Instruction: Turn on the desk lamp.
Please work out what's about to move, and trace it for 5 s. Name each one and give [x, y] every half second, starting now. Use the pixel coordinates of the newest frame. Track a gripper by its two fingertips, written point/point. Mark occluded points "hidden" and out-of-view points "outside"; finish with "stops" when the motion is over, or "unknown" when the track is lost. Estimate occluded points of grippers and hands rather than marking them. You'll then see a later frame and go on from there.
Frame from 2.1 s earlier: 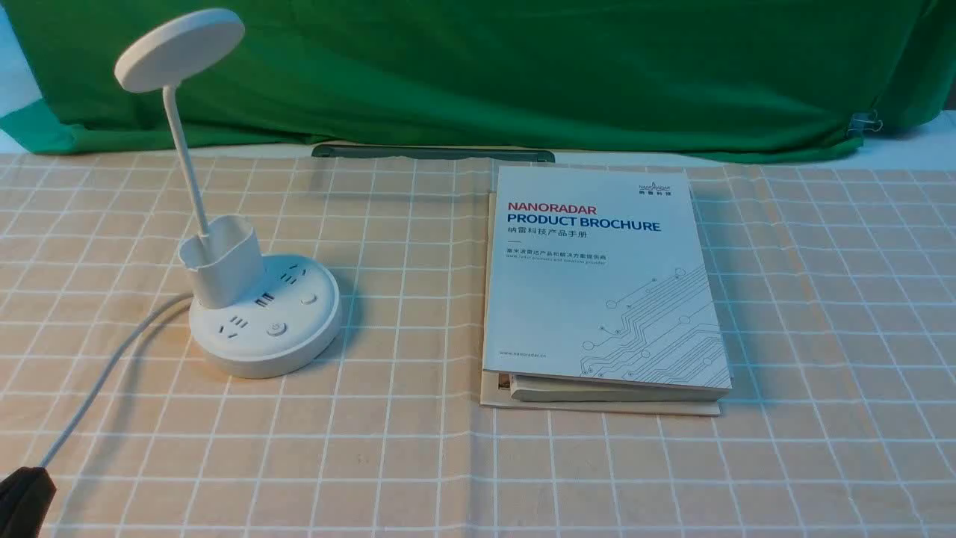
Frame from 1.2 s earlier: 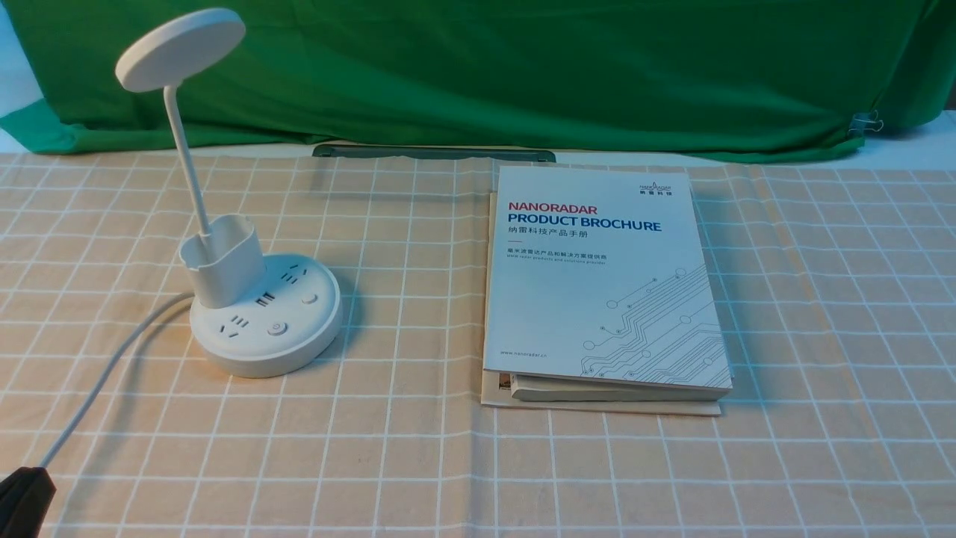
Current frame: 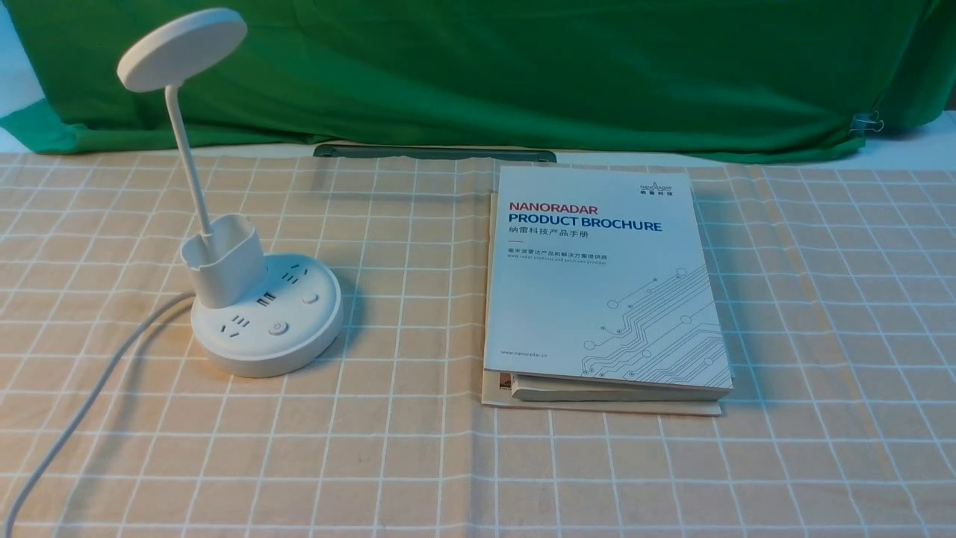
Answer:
robot's left gripper: outside [197, 432]/[200, 432] [264, 493]/[267, 493] [268, 486]/[270, 486] [254, 459]/[254, 459] [313, 321]/[313, 321] [332, 270]/[332, 270] [333, 277]/[333, 277] [333, 288]/[333, 288] [351, 281]/[351, 281] [340, 337]/[340, 337]

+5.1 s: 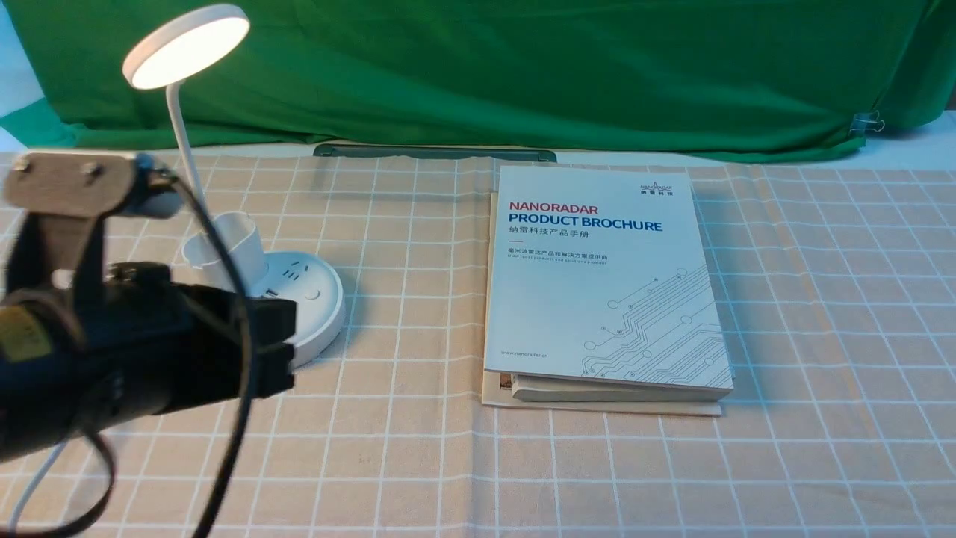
robot's left gripper: [300, 319]/[300, 319] [195, 367]/[195, 367] [3, 404]/[3, 404] [21, 479]/[21, 479] stops

